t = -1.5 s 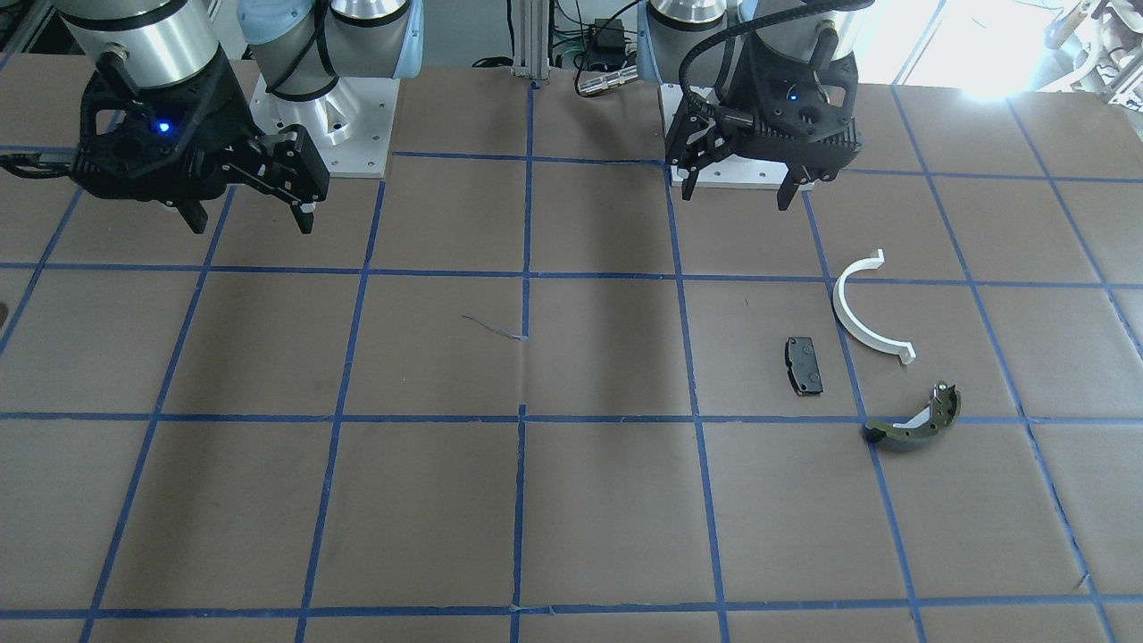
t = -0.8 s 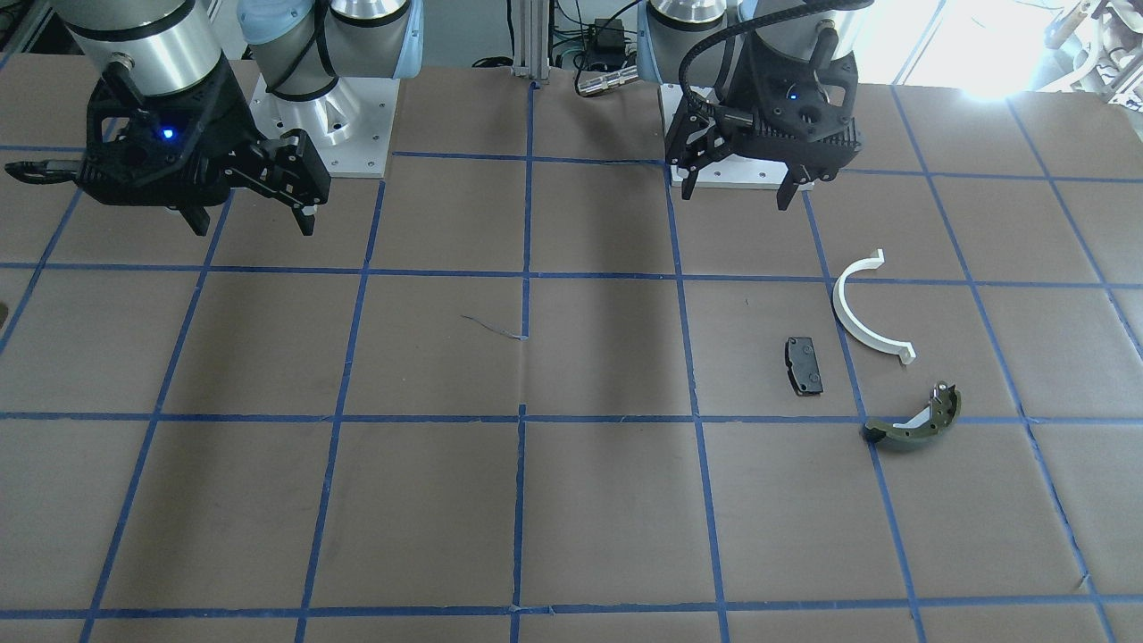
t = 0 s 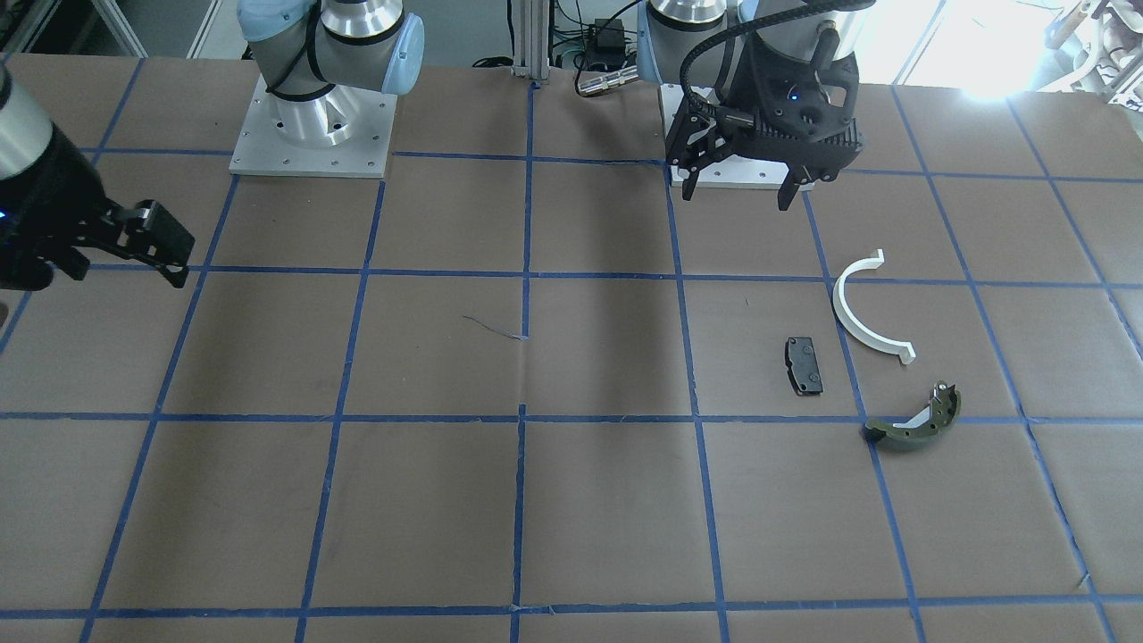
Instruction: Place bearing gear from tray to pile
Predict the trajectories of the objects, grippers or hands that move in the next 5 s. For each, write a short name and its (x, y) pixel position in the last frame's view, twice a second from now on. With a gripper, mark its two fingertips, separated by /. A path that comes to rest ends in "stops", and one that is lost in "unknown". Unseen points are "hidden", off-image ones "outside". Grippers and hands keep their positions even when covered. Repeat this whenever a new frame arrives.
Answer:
robot's right gripper: (177, 276)/(84, 268) outside outside outside outside outside outside outside outside outside (56, 420)/(33, 420)

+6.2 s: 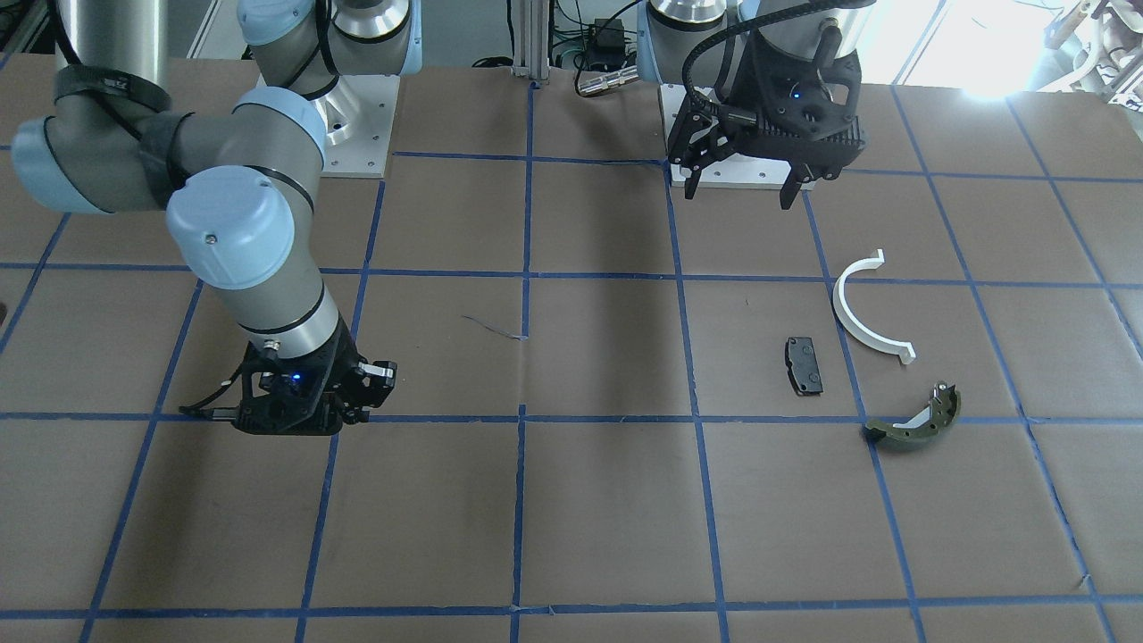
robot's left gripper: (779, 204)/(692, 195) (779, 204)/(692, 195) (779, 204)/(692, 195) (779, 204)/(692, 195) (776, 208)/(689, 199) (735, 287)/(653, 279) (631, 380)/(556, 370) (578, 411)/(508, 404) (569, 416)/(505, 413) (562, 421)/(503, 418) (538, 421)/(523, 421)
robot's right gripper: (357, 413)/(337, 412) (436, 411)/(417, 410) (517, 389)/(499, 389) (534, 382)/(507, 383) (512, 403)/(443, 406) (346, 422)/(267, 415) (174, 412)/(90, 405) (37, 389)/outside outside outside outside

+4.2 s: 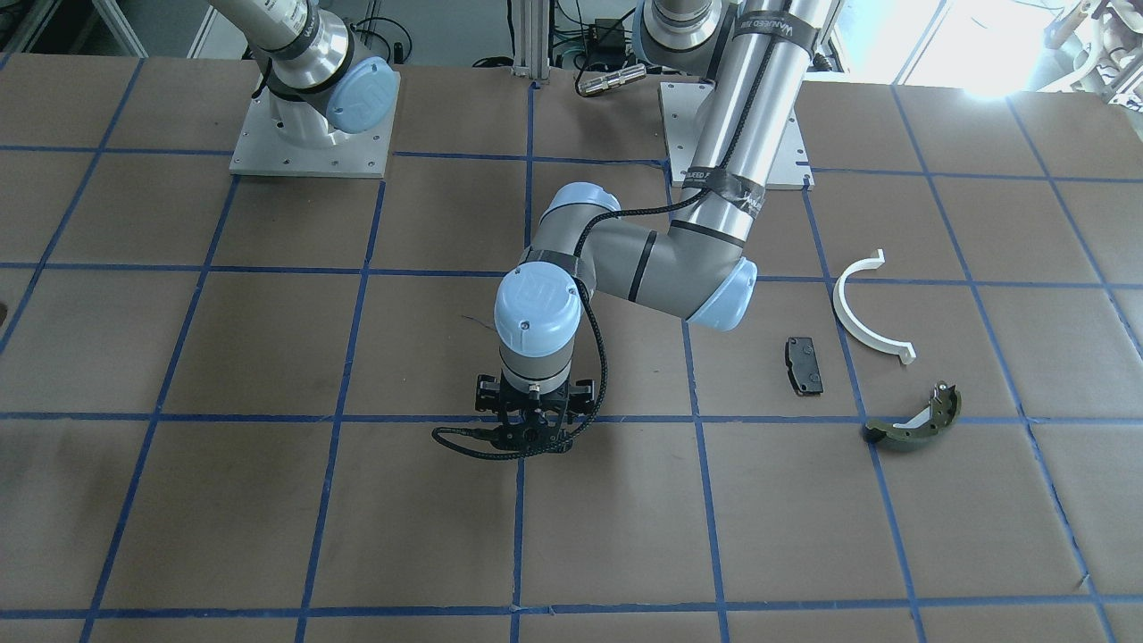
robot's left gripper: (567, 419)/(504, 416) (553, 421)/(509, 420) (537, 422)/(524, 421) (562, 430)/(548, 428) (698, 416)/(683, 414) (822, 390)/(808, 387) (863, 374)/(851, 371) (865, 379)/(844, 374) (876, 372)/(813, 359) (817, 324)/(729, 310) (789, 254)/(700, 236)
robot's right gripper: outside outside outside outside outside outside outside outside (95, 433)/(73, 433) (293, 428)/(272, 428) (399, 424)/(380, 423)

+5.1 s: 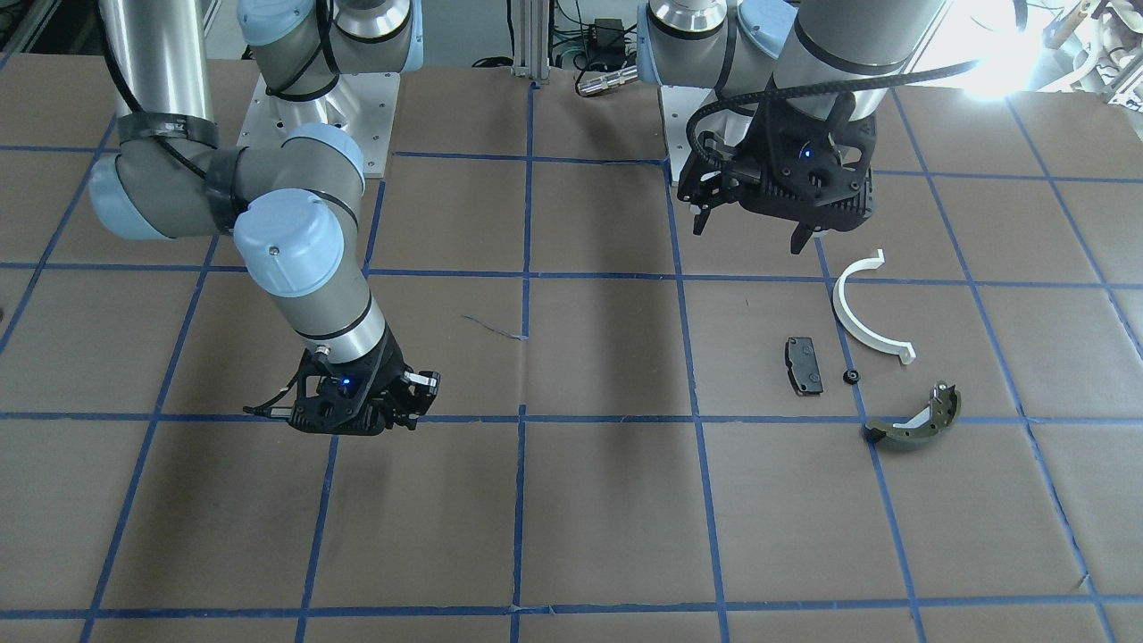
robot's left gripper: (790, 248)/(701, 231) (802, 230)/(713, 214) (805, 227)/(715, 212) (806, 227)/(717, 212) (803, 231)/(714, 215) (802, 234)/(714, 219) (801, 236)/(712, 221) (781, 260)/(693, 249) (704, 329)/(619, 320) (607, 410)/(529, 404) (537, 456)/(464, 451)
robot's right gripper: (406, 422)/(388, 421) (434, 407)/(416, 406) (436, 413)/(377, 412) (345, 430)/(269, 430) (225, 364)/(131, 364) (242, 310)/(139, 312) (263, 266)/(157, 270) (256, 258)/(146, 262) (259, 255)/(149, 259) stops

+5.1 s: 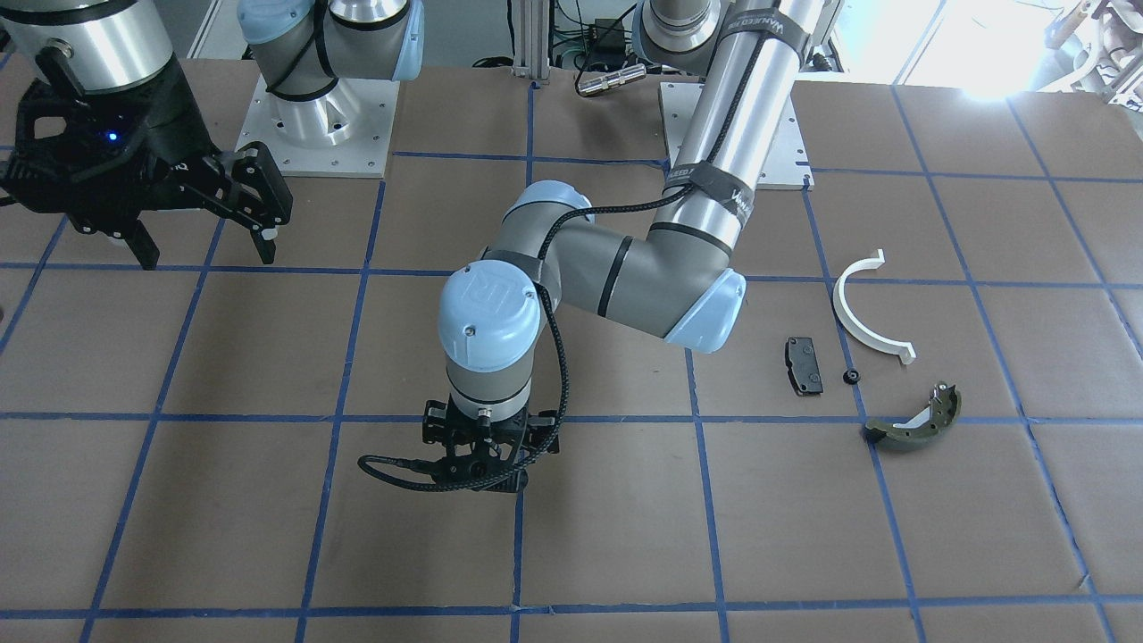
robot's left gripper: (530, 457)/(458, 451) (508, 443)/(443, 436) (499, 422)/(439, 414) (477, 423)/(458, 420) (493, 437)/(475, 436) (577, 444)/(558, 443) (701, 425)/(682, 421) (820, 376)/(803, 369) (850, 359)/(835, 352) (852, 357)/(824, 345) (894, 368)/(831, 346)

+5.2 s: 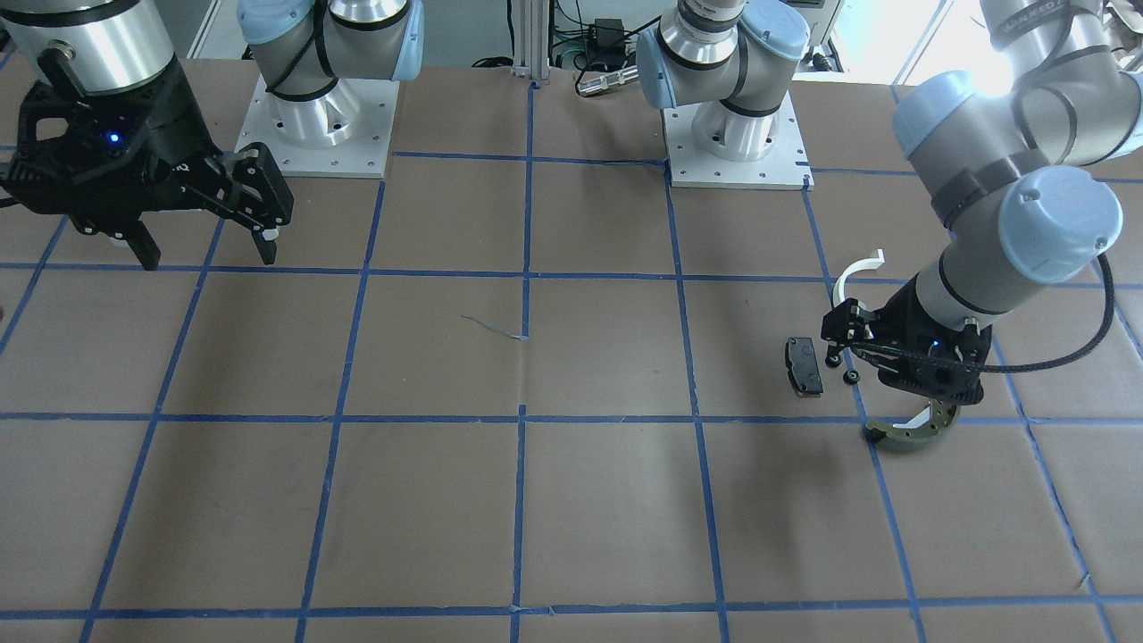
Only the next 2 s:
robot's left gripper: (903, 369)/(832, 350) (840, 324)/(754, 320) (811, 290)/(721, 287) (788, 277)/(700, 269) (791, 270)/(703, 262)

